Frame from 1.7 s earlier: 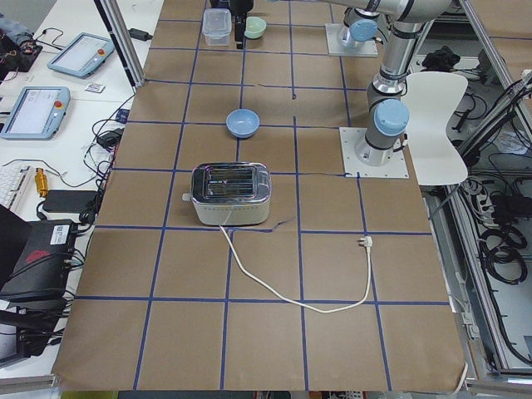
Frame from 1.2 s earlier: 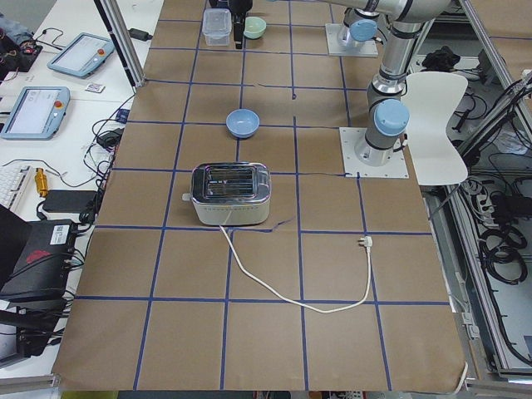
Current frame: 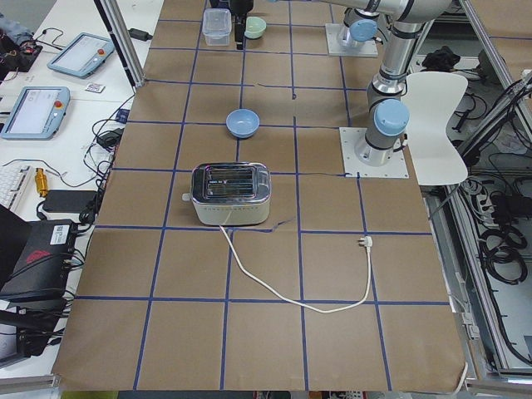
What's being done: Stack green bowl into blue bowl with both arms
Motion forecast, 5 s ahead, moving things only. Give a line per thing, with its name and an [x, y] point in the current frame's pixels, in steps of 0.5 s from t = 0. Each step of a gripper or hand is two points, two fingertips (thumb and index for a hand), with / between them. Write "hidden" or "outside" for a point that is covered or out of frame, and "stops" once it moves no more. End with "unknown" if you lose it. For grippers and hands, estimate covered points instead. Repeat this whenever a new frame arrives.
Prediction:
blue bowl: [243, 123] [243, 123] [243, 123] [243, 123] [243, 123] [243, 123] [243, 123] [243, 123] [243, 123] [243, 123] [243, 110]
robot's left gripper: [241, 50]/[244, 34] [241, 50]/[244, 34] [241, 51]/[244, 35] [241, 51]/[244, 35] [242, 51]/[244, 35] [243, 53]/[245, 37] [245, 63]/[247, 46] [248, 92]/[250, 76] [246, 114]/[248, 99] [247, 115]/[248, 110] [244, 110]/[244, 109]

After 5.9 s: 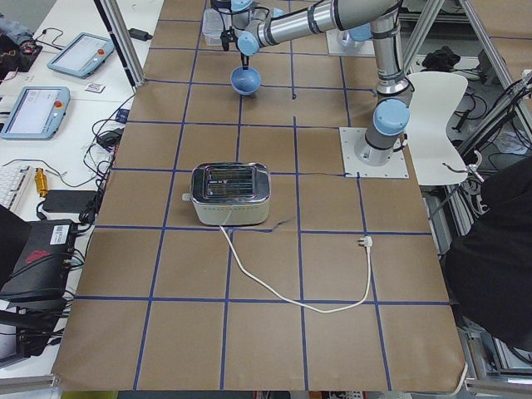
green bowl: hidden hidden hidden hidden [254, 27] [254, 27] [254, 26] hidden hidden hidden [237, 51]
hand on the left: outside outside outside outside [476, 237]/[469, 246] [467, 241]/[460, 249] [452, 246]/[448, 252] [460, 229]/[456, 236] [466, 215]/[462, 223] [462, 217]/[457, 225] [457, 219]/[452, 228]
hand on the right: outside outside outside outside [501, 245]/[496, 252] [482, 241]/[478, 247] [453, 234]/[450, 240] [449, 216]/[447, 223] [447, 202]/[445, 210] stops
robot's left gripper: [248, 70]/[248, 70] [252, 70]/[252, 68] [242, 64]/[241, 50] [238, 54]/[238, 38] [252, 50]/[252, 34] [258, 56]/[258, 39] [250, 65]/[251, 49] stops
robot's right gripper: outside outside [250, 15]/[252, 5] [249, 28]/[248, 18] [251, 36]/[249, 26] [252, 38]/[250, 29] [253, 36]/[252, 32] [251, 30]/[251, 29] [248, 27]/[248, 26] [240, 38]/[240, 37] [240, 56]/[240, 55]

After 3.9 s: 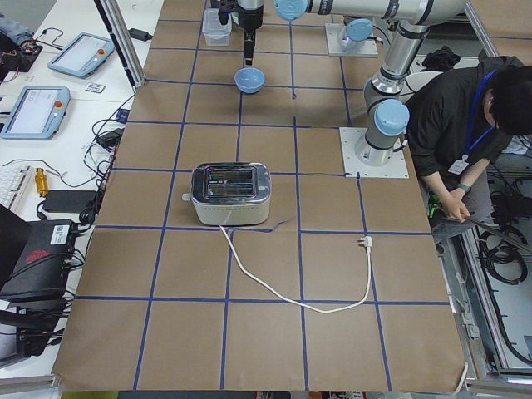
green bowl: hidden hidden hidden [239, 53] [243, 60] [247, 69] [249, 79] stops
hand on the left: [467, 214]/[463, 222] [463, 216]/[458, 225] [458, 218]/[453, 228] [455, 219]/[450, 229] [454, 218]/[450, 228] [453, 218]/[448, 227] [451, 217]/[445, 226] [448, 211]/[443, 220] [446, 205]/[442, 214] [448, 205]/[443, 214] [450, 206]/[445, 215]
robot's right gripper: [249, 26]/[249, 26] [242, 34]/[242, 34] [239, 52]/[239, 51] [245, 67]/[245, 66] [249, 75]/[249, 74] [252, 78]/[251, 77] [252, 80]/[251, 76] [243, 70]/[244, 57] [238, 37]/[241, 25] [242, 11]/outside outside

